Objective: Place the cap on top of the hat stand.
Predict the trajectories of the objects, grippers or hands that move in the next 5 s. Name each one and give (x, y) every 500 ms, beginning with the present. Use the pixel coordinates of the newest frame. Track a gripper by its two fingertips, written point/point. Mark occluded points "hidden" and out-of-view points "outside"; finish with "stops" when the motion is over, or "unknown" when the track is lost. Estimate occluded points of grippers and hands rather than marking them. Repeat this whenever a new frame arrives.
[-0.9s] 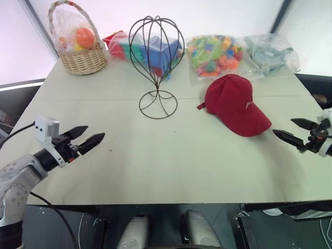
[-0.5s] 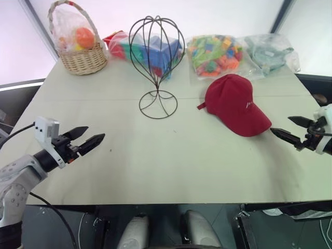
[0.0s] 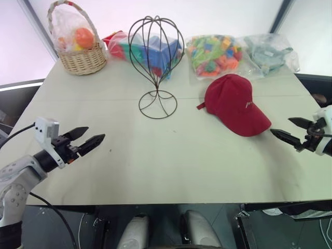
red baseball cap: (236, 105) (236, 105) (234, 104) (229, 102) (227, 102) (225, 100) (223, 98) (236, 50) (248, 1) (232, 0) (172, 1)
left gripper: (89, 127)/(105, 134) (95, 116)/(108, 128) (96, 112)/(106, 125) (108, 116)/(116, 130) (111, 116)/(119, 131) (110, 115)/(119, 130) (108, 112)/(118, 127) (106, 105)/(116, 119) (104, 97)/(114, 112) stops
right gripper: (288, 119)/(270, 130) (294, 110)/(273, 124) (303, 109)/(288, 131) (275, 112)/(273, 131) (249, 112)/(254, 126) (251, 112)/(252, 114) (253, 110)/(254, 113) (268, 65)/(268, 67) (283, 19)/(282, 22) (251, 7)/(250, 9) (210, 16)/(209, 19)

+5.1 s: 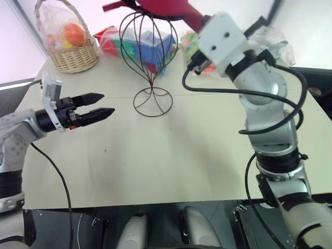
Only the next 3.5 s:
red baseball cap: (158, 1) (149, 22) (148, 34) (149, 47) (150, 51) (150, 53) (148, 51) (147, 50)
left gripper: (105, 95)/(115, 109) (103, 95)/(114, 108) (103, 94)/(114, 107) (103, 94)/(114, 107) (102, 93)/(113, 106) (102, 94)/(113, 107) (100, 99)/(112, 110) (95, 102)/(107, 113)
right gripper: (202, 19)/(201, 22) (186, 49)/(185, 52) (184, 61)/(184, 64) (181, 77)/(180, 81) (180, 83)/(178, 91) (189, 72)/(179, 95) (220, 55)/(201, 85) (242, 47)/(218, 79)

